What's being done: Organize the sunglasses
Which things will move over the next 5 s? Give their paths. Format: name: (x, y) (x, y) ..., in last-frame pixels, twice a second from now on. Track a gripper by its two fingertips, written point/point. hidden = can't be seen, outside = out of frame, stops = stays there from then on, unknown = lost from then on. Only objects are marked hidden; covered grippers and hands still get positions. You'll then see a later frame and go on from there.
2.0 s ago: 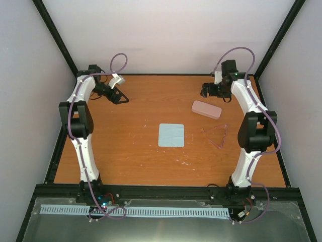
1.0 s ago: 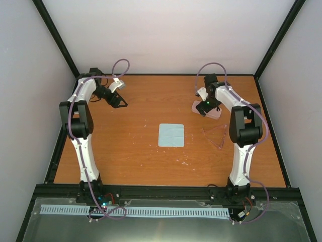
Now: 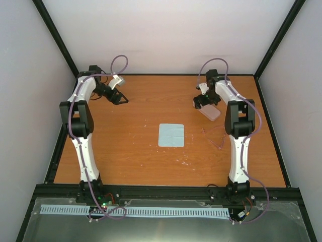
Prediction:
pink glasses case: (207, 110) (206, 110) (183, 106) (166, 104) (159, 105) (156, 106) (157, 108) (156, 112) (155, 113) (167, 109) (158, 110)
robot's left gripper: (121, 95)/(128, 102) (122, 96)/(128, 101) (130, 89)/(136, 95) (140, 94)/(145, 100) (142, 92)/(145, 98) (143, 96)/(146, 101) (142, 100)/(146, 104) (140, 104)/(145, 109) (137, 103)/(144, 108) (138, 97)/(143, 101) (146, 96)/(150, 101)
robot's right gripper: (196, 108)/(210, 103) (200, 112)/(209, 109) (189, 105)/(198, 104) (158, 106)/(164, 105) (153, 105)/(159, 104) (150, 107)/(157, 105) (152, 108)/(159, 107) (152, 110)/(159, 109) (152, 111)/(157, 110) (165, 105)/(171, 106) (157, 106)/(161, 108)

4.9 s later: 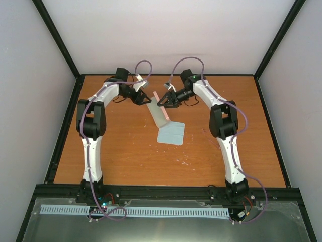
pink glasses case: (158, 110) (156, 111) (157, 112) (156, 103) (152, 98) (149, 102) stops
robot's left gripper: (146, 96)/(150, 102) (147, 98)/(150, 101) (150, 102)/(150, 102) (145, 106)/(145, 106) (136, 99)/(137, 99) (134, 105)/(135, 105) (135, 110)/(139, 111) (127, 109)/(139, 111) (130, 101)/(138, 104) (142, 106)/(149, 109) (143, 105)/(149, 108)
robot's right gripper: (158, 105)/(162, 107) (156, 107)/(160, 108) (157, 106)/(161, 109) (163, 101)/(172, 102) (173, 90)/(186, 92) (162, 100)/(175, 99) (165, 105)/(178, 104) (169, 109)/(183, 110) (181, 117)/(188, 118) (182, 127)/(189, 127) (181, 125)/(186, 124)

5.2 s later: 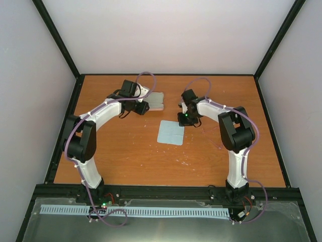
robot's left gripper: (143, 106)/(149, 109) (152, 111)/(156, 113) (161, 120)/(163, 121) (163, 120)/(165, 121) (165, 120)/(165, 121) (164, 122)/(164, 122) (163, 120)/(163, 120) (161, 125)/(161, 125) (163, 126)/(163, 126) (162, 130)/(162, 130) (161, 132)/(161, 132)
robot's right gripper: (180, 125)/(183, 125) (182, 125)/(182, 125) (184, 125)/(184, 124) (183, 124)/(183, 124) (182, 124)/(182, 124) (182, 123)/(182, 123) (182, 123)/(182, 123) (181, 125)/(181, 125) (181, 132)/(181, 132) (178, 135)/(182, 134) (179, 131)/(184, 130)

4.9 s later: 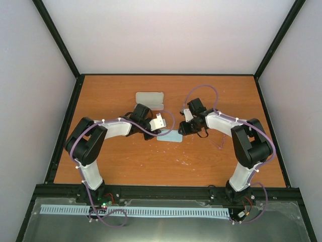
robot's left gripper: (160, 132)/(160, 132) (159, 136)/(160, 137) (158, 137)/(158, 142) (158, 138)/(158, 142) (159, 139)/(158, 142) (159, 139)/(159, 143) (160, 139)/(159, 142) (160, 138)/(159, 142) (160, 138)/(159, 142) (160, 138)/(159, 142) (161, 135)/(160, 142)
robot's right gripper: (179, 132)/(184, 131) (178, 127)/(183, 126) (176, 126)/(182, 125) (167, 122)/(170, 122) (160, 134)/(161, 134) (160, 135)/(161, 135) (164, 140)/(165, 140) (160, 130)/(161, 129) (162, 133)/(163, 133) (164, 137)/(165, 136) (168, 142)/(171, 141)

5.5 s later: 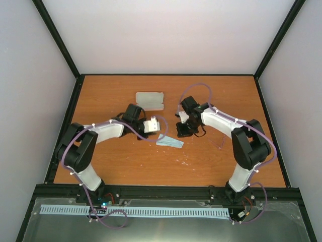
light blue cleaning cloth: (169, 141) (169, 139) (168, 137) (168, 135) (169, 135) (170, 135) (170, 135) (170, 135) (170, 133) (169, 130) (169, 126)
robot's left gripper: (155, 130)/(155, 134) (159, 121)/(159, 125) (159, 124)/(160, 128) (157, 124)/(158, 128) (159, 127)/(159, 130) (161, 129)/(161, 129) (161, 129)/(161, 129) (161, 129)/(161, 129) (161, 129)/(161, 129) (161, 122)/(161, 122) (159, 124)/(160, 124)
robot's right gripper: (178, 136)/(179, 136) (180, 144)/(180, 144) (176, 138)/(176, 138) (176, 133)/(179, 132) (176, 128)/(181, 127) (180, 127)/(185, 126) (181, 130)/(185, 130) (181, 132)/(184, 131) (181, 131)/(181, 131) (180, 128)/(180, 128) (179, 123)/(179, 123)

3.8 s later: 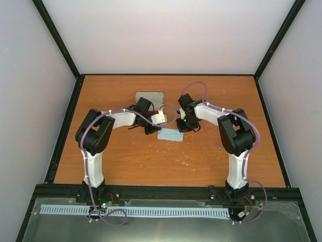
light blue cleaning cloth: (170, 135) (170, 131) (169, 128) (169, 126) (167, 122) (165, 117) (159, 111) (153, 108) (152, 108) (151, 108) (151, 111)
robot's left gripper: (161, 129)/(161, 129) (160, 126)/(160, 126) (160, 125)/(160, 125) (160, 122)/(160, 122) (158, 120)/(158, 120) (156, 115)/(156, 115) (150, 111)/(150, 111) (142, 107)/(142, 107) (143, 107)/(143, 107) (139, 104)/(139, 105) (140, 109)/(140, 109)
robot's right gripper: (181, 132)/(182, 132) (180, 131)/(180, 131) (179, 123)/(179, 123) (180, 123)/(180, 123) (179, 120)/(179, 120) (175, 114)/(176, 114) (167, 107)/(168, 107) (161, 103)/(161, 103) (159, 106)/(159, 106) (157, 105)/(158, 105) (159, 108)/(159, 108)

